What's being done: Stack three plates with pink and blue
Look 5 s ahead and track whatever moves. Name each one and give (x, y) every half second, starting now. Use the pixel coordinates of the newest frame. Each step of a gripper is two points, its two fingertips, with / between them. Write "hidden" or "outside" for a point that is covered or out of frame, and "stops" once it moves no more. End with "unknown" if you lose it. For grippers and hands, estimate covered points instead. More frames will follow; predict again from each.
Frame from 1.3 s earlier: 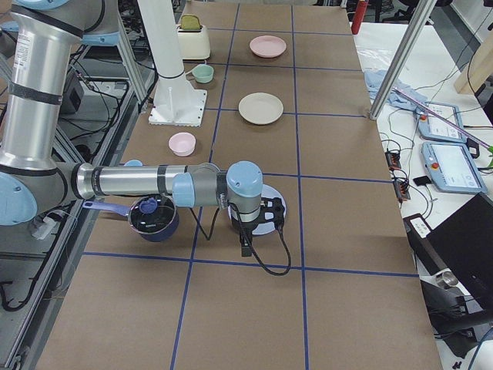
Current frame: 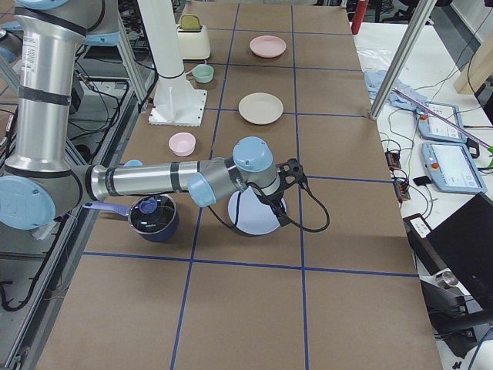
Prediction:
pink plate: (268, 46) (268, 46) (268, 46) (268, 46) (268, 46) (267, 47) (266, 48) (266, 57) (268, 72) (266, 88) (263, 97)
robot's left gripper: outside outside/(283, 1) (281, 14)/(277, 20) (276, 31)/(274, 36) (273, 39)/(272, 42) (272, 42)/(272, 42) (272, 42)/(272, 42) (277, 41)/(277, 42) (276, 60)/(276, 60) (266, 77)/(266, 78) (265, 85)/(265, 85)
robot's right gripper: (273, 198)/(284, 221) (276, 188)/(286, 210) (276, 180)/(284, 202) stops

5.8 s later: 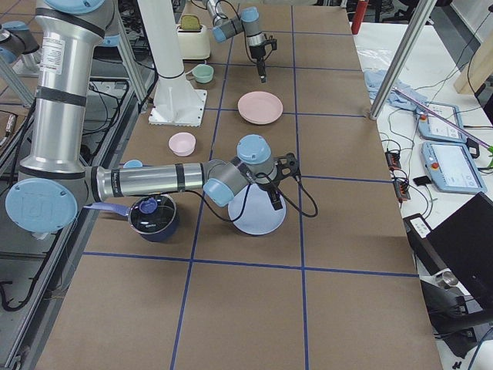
blue plate: (257, 209) (257, 209) (257, 208) (262, 194) (266, 180) (271, 165) (275, 126) (275, 96) (263, 101) (261, 104) (260, 106)
robot's left gripper: (265, 79)/(264, 84) (270, 59)/(267, 65) (270, 57)/(266, 63) (270, 57)/(266, 63) (270, 56)/(266, 62) (276, 44)/(271, 50) (284, 15)/(277, 22) (286, 3)/(278, 11) stops
robot's right gripper: (272, 184)/(279, 205) (263, 201)/(267, 222) (258, 222)/(261, 241) (260, 229)/(260, 241) (261, 229)/(261, 230) (272, 192)/(272, 192) (289, 136)/(289, 137) (272, 108)/(272, 109) (262, 113)/(262, 114) (258, 113)/(258, 118) (263, 107)/(263, 121)

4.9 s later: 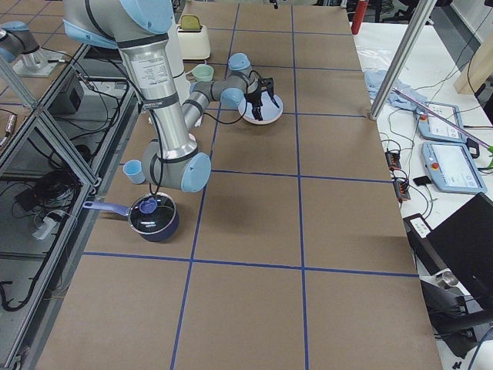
robot's left gripper: (284, 4)/(276, 12) (282, 3)/(277, 11) (275, 2)/(272, 9) outside/(268, 4) outside stops
robot's right gripper: (261, 108)/(261, 120) (281, 116)/(284, 130) (293, 151)/(302, 167) (282, 198)/(290, 219) (267, 231)/(274, 257) (260, 234)/(267, 260) stops

